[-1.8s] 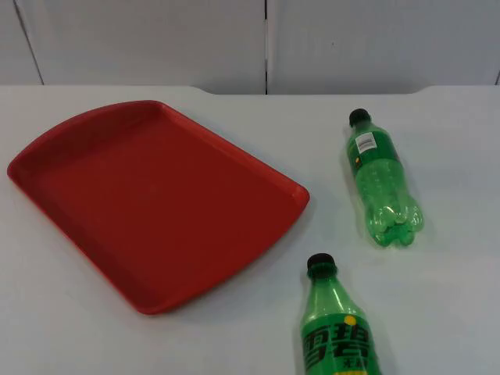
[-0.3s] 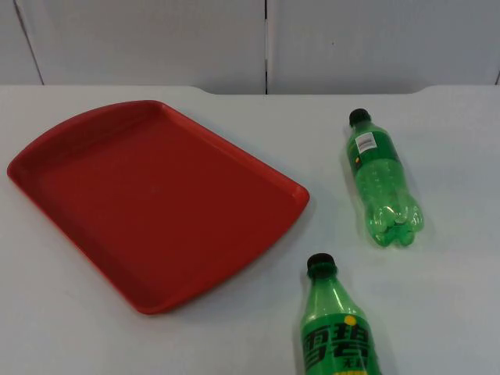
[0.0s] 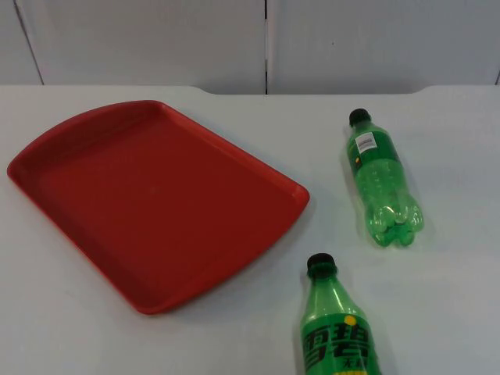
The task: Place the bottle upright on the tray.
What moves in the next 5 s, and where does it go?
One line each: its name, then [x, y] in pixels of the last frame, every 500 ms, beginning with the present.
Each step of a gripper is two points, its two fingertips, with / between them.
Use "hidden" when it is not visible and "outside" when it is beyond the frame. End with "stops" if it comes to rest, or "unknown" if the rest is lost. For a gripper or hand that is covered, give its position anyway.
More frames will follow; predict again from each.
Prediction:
robot's left gripper: outside outside outside outside outside/[29, 238] [48, 272]/[158, 269] [123, 283]/[236, 282] [180, 274]/[291, 281] [277, 281]/[384, 286] [319, 330]/[421, 332] [307, 347]/[403, 352]

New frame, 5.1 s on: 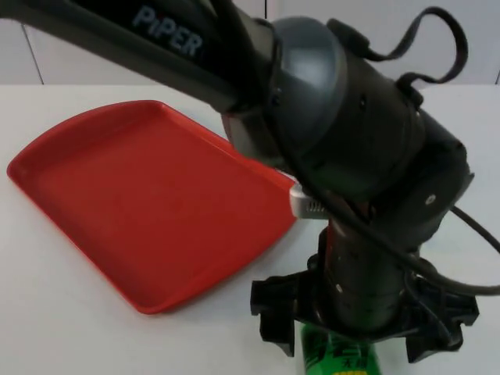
green plastic soda bottle: [341, 344] [341, 344] [341, 344] [342, 344] [357, 276] [314, 118] [209, 23] [100, 12] hidden [46, 3] [53, 5]
robot's left gripper: [308, 348]/[402, 353] [302, 341]/[393, 344] [299, 363]/[389, 371] [320, 365]/[368, 370] [338, 304]/[389, 309] [326, 33]/[385, 39] outside outside outside outside outside

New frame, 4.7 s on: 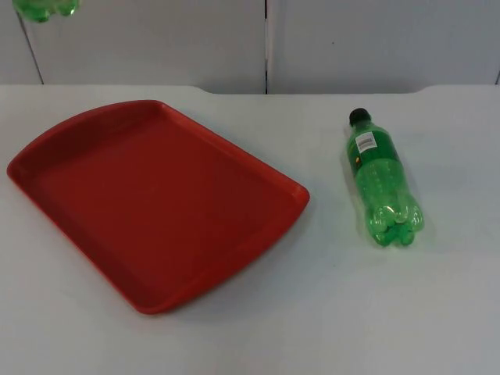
green plastic soda bottle: [46, 3] [58, 7] [72, 15] [95, 45] [107, 86] [114, 94] [119, 100] [116, 101] stops
robot's left gripper: outside outside outside outside/[117, 6] [100, 58]/[129, 65] [104, 71]/[132, 78] [115, 73]/[148, 84] [118, 74]/[151, 86] [114, 74]/[165, 95] [86, 89]/[143, 107] [72, 105]/[132, 124]

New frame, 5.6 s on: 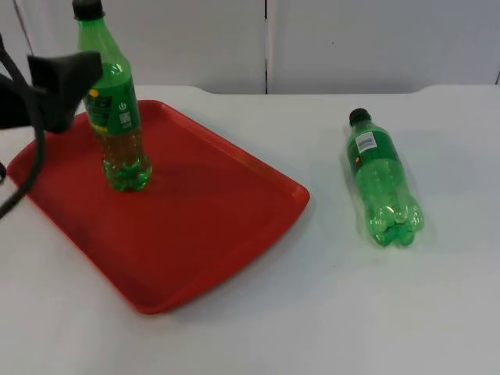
robot's left gripper: [8, 41]/[83, 58] outside outside outside outside outside outside stops

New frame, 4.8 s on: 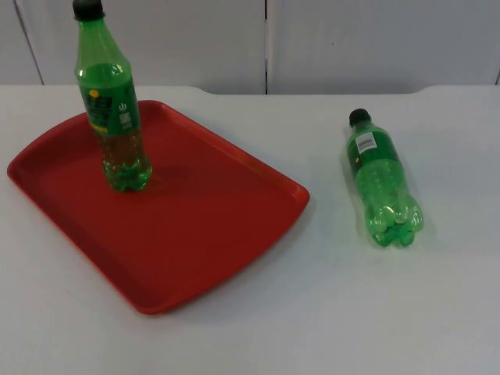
robot's right gripper: outside outside outside outside outside outside outside outside [401, 53]/[467, 62] [337, 123]/[400, 129] [347, 143]/[408, 150]

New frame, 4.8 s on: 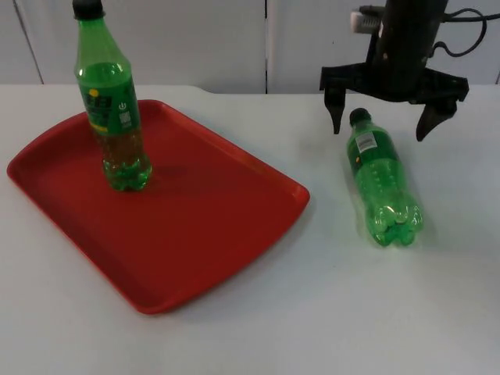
green plastic soda bottle: [381, 180] [381, 180] [381, 177] [396, 122] [418, 45] hidden [483, 16] [460, 20] [399, 23] [309, 59] [216, 82]
robot's right gripper: [345, 128]/[407, 134] [337, 156]/[395, 164] [342, 160]/[379, 167] [351, 107]/[387, 110] outside outside outside outside outside outside [170, 36]/[202, 25]

